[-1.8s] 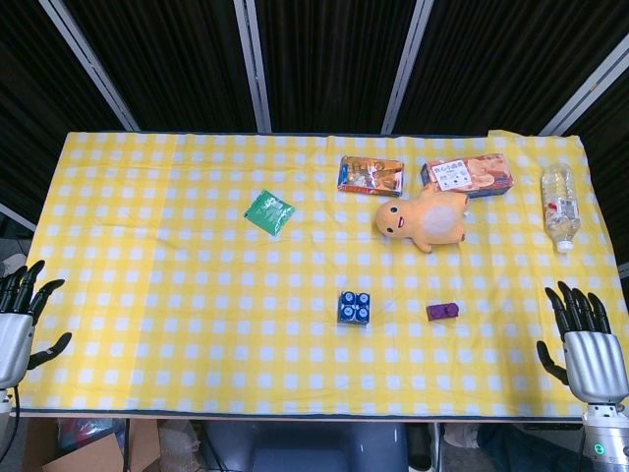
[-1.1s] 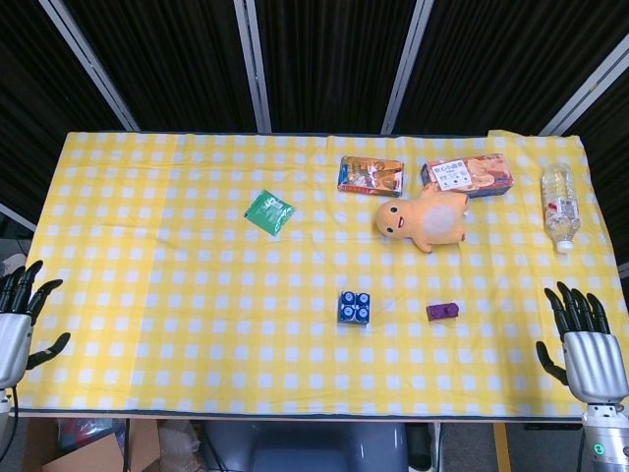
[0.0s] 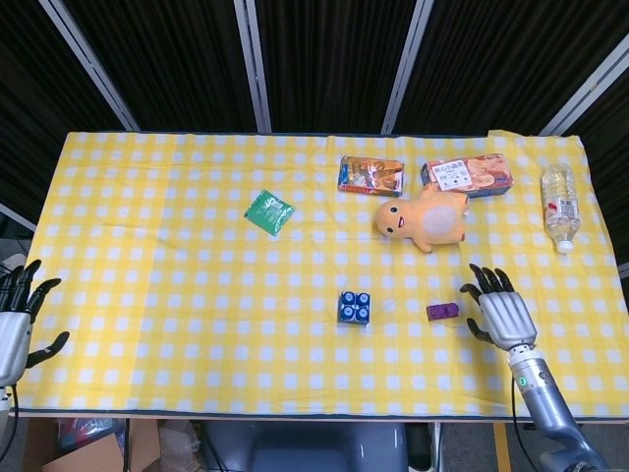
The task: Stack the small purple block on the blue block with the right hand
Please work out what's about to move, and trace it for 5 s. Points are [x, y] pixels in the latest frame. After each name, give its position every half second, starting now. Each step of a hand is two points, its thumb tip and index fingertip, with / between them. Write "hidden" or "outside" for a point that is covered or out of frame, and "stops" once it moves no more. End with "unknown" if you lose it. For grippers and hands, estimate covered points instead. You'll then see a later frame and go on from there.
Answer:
small purple block: [442, 312] [442, 312] [442, 312] [441, 313] [440, 314] [439, 315] [440, 317] [439, 318] [431, 314] [420, 311] [402, 315]
left robot hand: [68, 332]/[61, 280] [69, 333]/[63, 281] [69, 333]/[62, 280] [70, 332]/[63, 280] [69, 332]/[62, 280] [69, 332]/[62, 280] [70, 332]/[63, 280] [71, 333]/[64, 282] [70, 334]/[63, 282] [70, 335]/[64, 283] [78, 336]/[74, 285]
right robot hand: [469, 319]/[461, 290] [463, 324]/[455, 299] [455, 324]/[447, 301] [450, 327]/[443, 305] [445, 326]/[438, 305] [442, 326]/[434, 306] [439, 326]/[433, 309] [438, 327]/[432, 310] [431, 324]/[425, 305] [421, 321]/[414, 303] [402, 325]/[395, 306]

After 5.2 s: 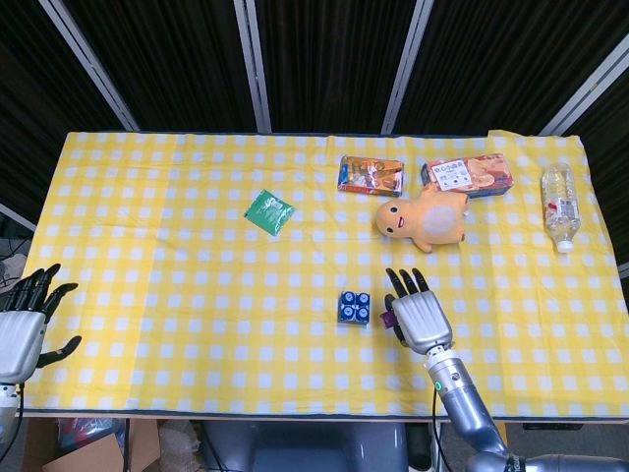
small purple block: [396, 317] [363, 316] [357, 313] [356, 317] [351, 315] [352, 313] [356, 309] [356, 308] [360, 312] stops
right robot hand: [396, 326]/[389, 308] [362, 325]/[354, 306] [355, 323]/[347, 304] [354, 326]/[346, 307] [350, 324]/[342, 305] [351, 323]/[343, 303] [355, 320]/[347, 299] [356, 319]/[348, 297] [360, 323]/[352, 300] stops

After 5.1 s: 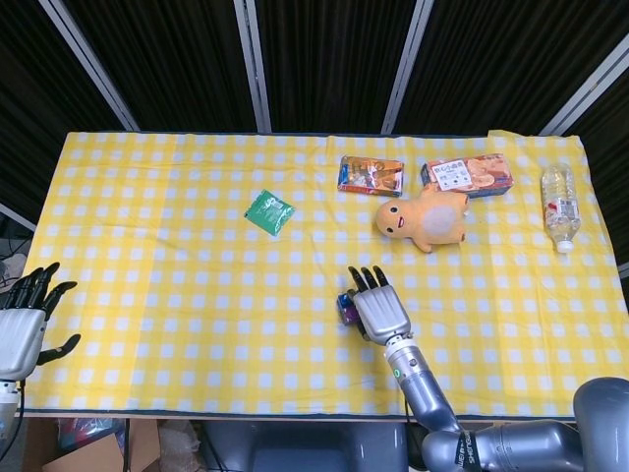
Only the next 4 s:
left robot hand: [80, 335]/[77, 283] [80, 335]/[77, 283] [77, 335]/[74, 282] [75, 333]/[71, 282] [75, 332]/[71, 281] [74, 332]/[69, 280] [73, 331]/[67, 279] [74, 331]/[69, 280] [69, 330]/[63, 278]
right robot hand: [360, 323]/[351, 299] [361, 323]/[343, 278] [369, 330]/[355, 292] [379, 337]/[369, 303] [376, 339]/[363, 306] [372, 340]/[359, 308] [371, 340]/[361, 308] [364, 333]/[348, 297] [421, 331]/[414, 274]

